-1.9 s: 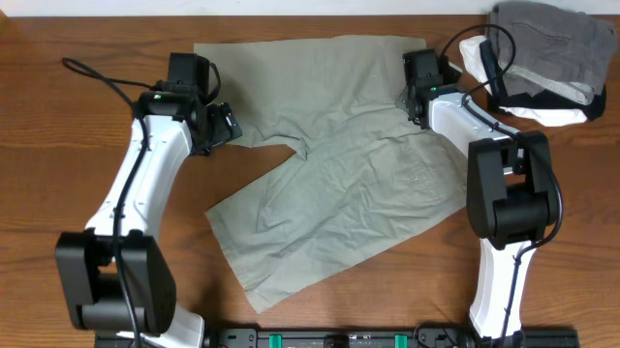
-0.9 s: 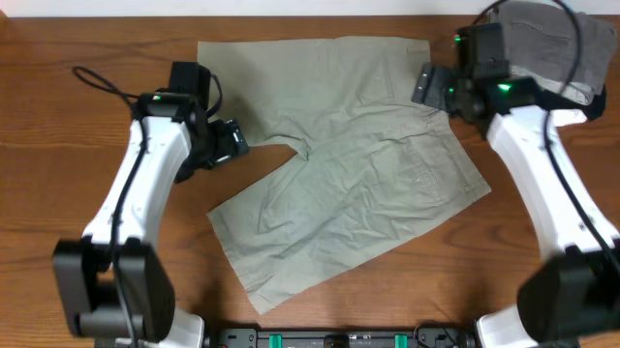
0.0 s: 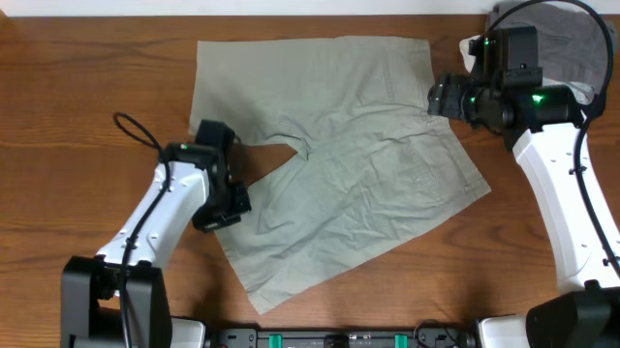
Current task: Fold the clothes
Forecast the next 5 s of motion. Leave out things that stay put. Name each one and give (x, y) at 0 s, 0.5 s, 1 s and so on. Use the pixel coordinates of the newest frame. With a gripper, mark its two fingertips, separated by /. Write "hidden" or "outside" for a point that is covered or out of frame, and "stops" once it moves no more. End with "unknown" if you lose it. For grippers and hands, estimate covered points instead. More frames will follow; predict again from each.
olive green shorts: (333, 152) (332, 152) (327, 151) (318, 148) (302, 145) stops
robot's left gripper: (235, 222)/(236, 222) (241, 226)/(242, 225) (220, 203)/(221, 203) (204, 177)/(204, 177) (162, 172)/(175, 163) (143, 182)/(182, 156) (153, 232)/(194, 196) (177, 293)/(208, 251) (185, 289)/(213, 259) (192, 298)/(217, 269) (195, 284)/(217, 258)
robot's right gripper: (429, 93)/(468, 102) (426, 93)/(464, 102) (425, 94)/(462, 102) (422, 94)/(459, 102) (421, 95)/(460, 103) (422, 115)/(463, 123) (432, 158)/(476, 173) (402, 195)/(440, 208) (399, 202)/(433, 210) (404, 203)/(432, 212) (406, 217)/(438, 225)

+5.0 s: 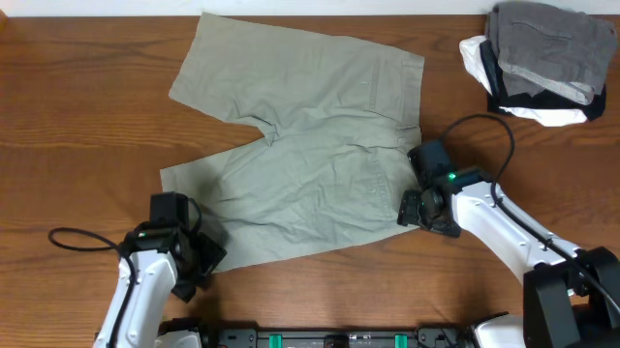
olive green shorts: (299, 145) (299, 144) (302, 141) (302, 141) (304, 139) (323, 134) (338, 138) (336, 144) (333, 134) (336, 125) (343, 111)
robot's left gripper: (195, 284)/(217, 258) (214, 263)/(217, 260) (218, 242)/(218, 241) (218, 240)/(219, 239) (218, 237)/(218, 236) (213, 223)/(214, 223) (200, 220)/(201, 219) (186, 198)/(187, 198) (208, 110)/(209, 110) (250, 73)/(251, 73) (238, 38)/(239, 38)
robot's right gripper: (406, 217)/(438, 225) (402, 224)/(432, 231) (413, 218)/(442, 227) (414, 212)/(439, 219) (421, 213)/(421, 213) (445, 213)/(445, 213) (454, 220)/(454, 220) (456, 216)/(456, 216) (457, 183)/(457, 183) (453, 156)/(453, 156) (464, 115)/(464, 115)

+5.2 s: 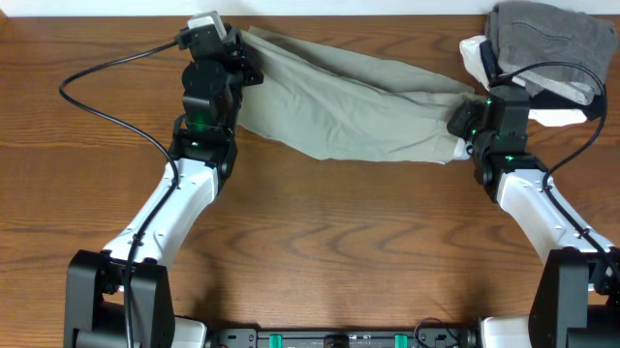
olive green shorts: (346, 104) (350, 98) (354, 96) (355, 96) (355, 96) (355, 96) (355, 95) (355, 94) (355, 94) (344, 102) (326, 120)
robot's left gripper: (233, 28)/(234, 28) (239, 32)/(239, 32) (215, 38)/(260, 29) (215, 72)/(261, 65) (215, 91)/(262, 85) (216, 96)/(263, 89) (218, 101)/(263, 91) (217, 105)/(262, 99) (198, 109)/(246, 104) (147, 100)/(200, 88) (136, 113)/(189, 100)
robot's right gripper: (468, 104)/(468, 104) (483, 81)/(483, 81) (449, 70)/(490, 84) (406, 65)/(434, 65) (368, 93)/(368, 93) (372, 90)/(376, 90) (404, 48)/(411, 48) (357, 88)/(389, 88) (347, 101)/(376, 93) (339, 115)/(370, 101) (314, 146)/(344, 126)

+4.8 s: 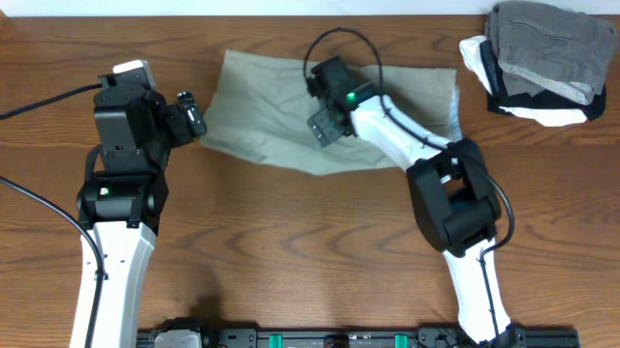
olive green shorts: (327, 115) (325, 127) (323, 137) stops
robot's left gripper: (135, 109)/(188, 95) (143, 118)/(194, 105) (179, 136)/(219, 127) (206, 142)/(210, 141) (211, 148)/(215, 147) (214, 153)/(217, 153) (214, 151)/(217, 151) (213, 138)/(235, 133) (222, 145)/(240, 141) (229, 146)/(232, 145) (228, 146)/(229, 145)
robot's right gripper: (320, 134)/(349, 115) (319, 143)/(354, 125) (370, 89)/(413, 80) (381, 101)/(421, 97) (386, 113)/(421, 111) (395, 112)/(430, 112) (398, 115)/(432, 115) (409, 112)/(447, 115) (418, 112)/(459, 114) (433, 126)/(471, 131) (421, 131)/(452, 137)

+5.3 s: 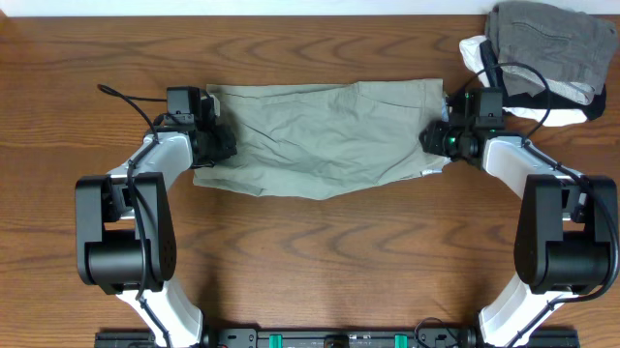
olive green shorts: (321, 137) (325, 135) (336, 137) (316, 136) (297, 136) (288, 136) (280, 137) (277, 138) (271, 141) (265, 144) (265, 144)
robot's left gripper: (228, 146)/(230, 145) (231, 147)/(232, 147) (238, 151)/(239, 151) (239, 151)/(240, 151) (239, 150)/(240, 150) (239, 150)/(240, 150) (239, 150)/(240, 150) (215, 155)/(238, 148) (175, 138)/(200, 128) (163, 141)/(188, 129) (204, 136)/(230, 130)
robot's right gripper: (422, 137)/(434, 140) (440, 133)/(440, 133) (446, 130)/(446, 130) (368, 116)/(368, 116) (315, 119)/(315, 119) (291, 125)/(291, 125) (269, 130)/(270, 129) (268, 129)/(269, 129) (252, 128)/(267, 117) (246, 135)/(280, 111) (301, 117)/(335, 105)

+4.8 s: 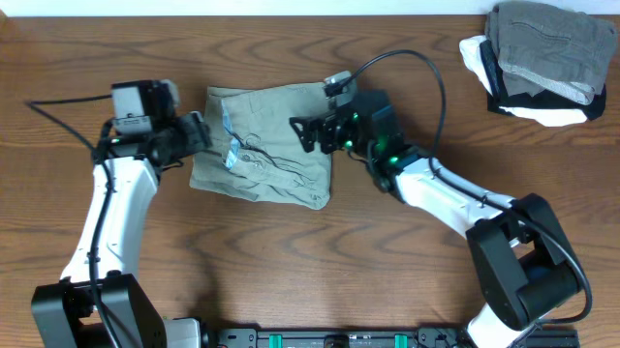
olive green shorts: (265, 144) (265, 144) (268, 145) (271, 146) (272, 146) (254, 145) (235, 144) (235, 144) (235, 144) (234, 144) (250, 134)
robot's left gripper: (184, 136)/(210, 128) (223, 145)/(247, 140) (235, 147)/(246, 145) (250, 151)/(259, 150) (253, 147)/(254, 147) (221, 127)/(222, 127) (168, 152)/(204, 144) (147, 155)/(183, 135) (146, 160)/(182, 139) stops
robot's right gripper: (291, 121)/(327, 107) (301, 120)/(333, 107) (306, 118)/(339, 106) (323, 112)/(355, 103) (327, 115)/(358, 106) (328, 114)/(360, 106) (329, 116)/(361, 109) (298, 123)/(331, 122) (283, 137)/(316, 144) (253, 136)/(282, 145) (283, 132)/(283, 132)

